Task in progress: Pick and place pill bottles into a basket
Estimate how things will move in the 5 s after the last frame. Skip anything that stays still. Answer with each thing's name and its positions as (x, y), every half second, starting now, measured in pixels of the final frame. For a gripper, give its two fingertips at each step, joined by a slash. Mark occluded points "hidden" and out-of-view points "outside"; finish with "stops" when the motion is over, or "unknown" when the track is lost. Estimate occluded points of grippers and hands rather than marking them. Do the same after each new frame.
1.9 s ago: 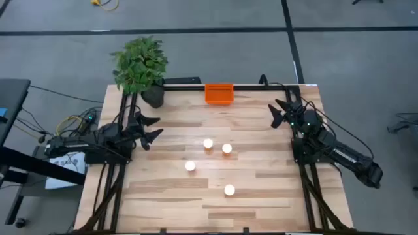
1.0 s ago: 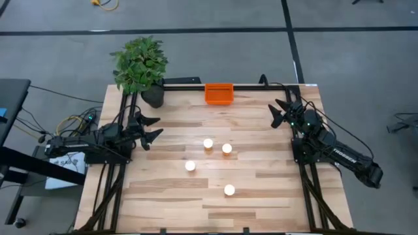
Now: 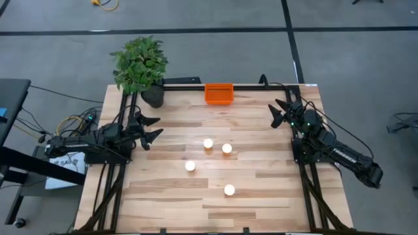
robot's right gripper: (268, 105)/(275, 100) (268, 105)/(275, 100) (270, 101)/(276, 97) (302, 85)/(297, 82) (259, 127)/(258, 119) (257, 148)/(255, 139) (252, 149)/(253, 138) (241, 155)/(241, 144) (233, 159)/(234, 149) (230, 157)/(231, 146) (228, 154)/(229, 144)

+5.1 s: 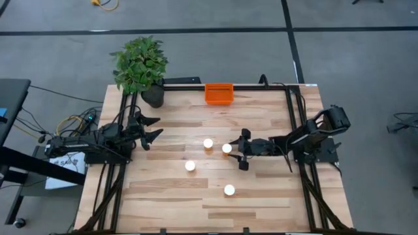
orange pill bottle with white cap: (227, 150) (227, 150) (227, 149) (223, 136) (220, 123) (218, 105) (224, 89) (231, 82) (230, 74) (230, 72) (228, 79)
robot's right gripper: (228, 154)/(228, 144) (226, 153)/(226, 143) (225, 152)/(226, 142) (224, 148)/(226, 141) (217, 132)/(220, 125) (215, 105)/(219, 100) (220, 87)/(225, 83) (228, 82)/(234, 78) (228, 74)/(234, 70) (227, 69)/(232, 64) (224, 82)/(227, 76)

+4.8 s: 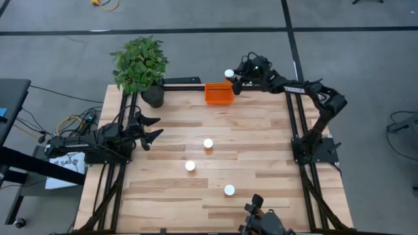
orange pill bottle with white cap: (229, 76) (227, 82) (226, 85) stops
robot's right gripper: (226, 78)/(230, 72) (224, 84)/(227, 78) (225, 87)/(227, 81) (223, 92)/(225, 86) (223, 89)/(226, 83) stops

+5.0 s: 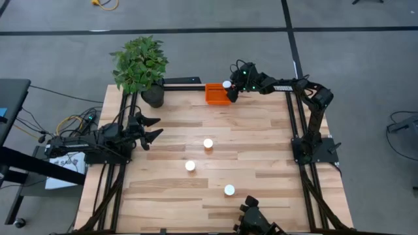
robot's right gripper: (225, 89)/(228, 83) (225, 90)/(229, 83) (224, 89)/(228, 83) (220, 81)/(223, 74) (231, 89)/(232, 79) (245, 136)/(242, 126) (248, 174)/(245, 163) (248, 179)/(250, 169) (253, 192)/(254, 181) (242, 195)/(244, 185) (241, 197)/(242, 187)

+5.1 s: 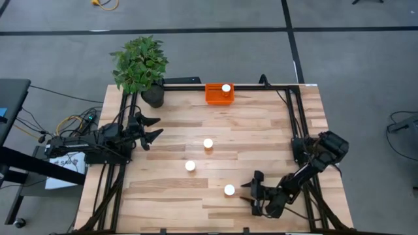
orange pill bottle with white cap: (229, 191) (229, 191) (229, 190) (228, 189) (228, 189) (227, 189) (226, 175) (227, 146) (228, 116) (231, 95) (230, 91)
robot's right gripper: (240, 197)/(241, 187) (237, 194)/(238, 184) (233, 194)/(234, 184) (227, 194)/(227, 183) (226, 194)/(226, 183) (225, 193)/(225, 185) (221, 186)/(222, 178) (215, 161)/(217, 153) (221, 118)/(225, 111) (226, 96)/(231, 90) (227, 93)/(231, 88)

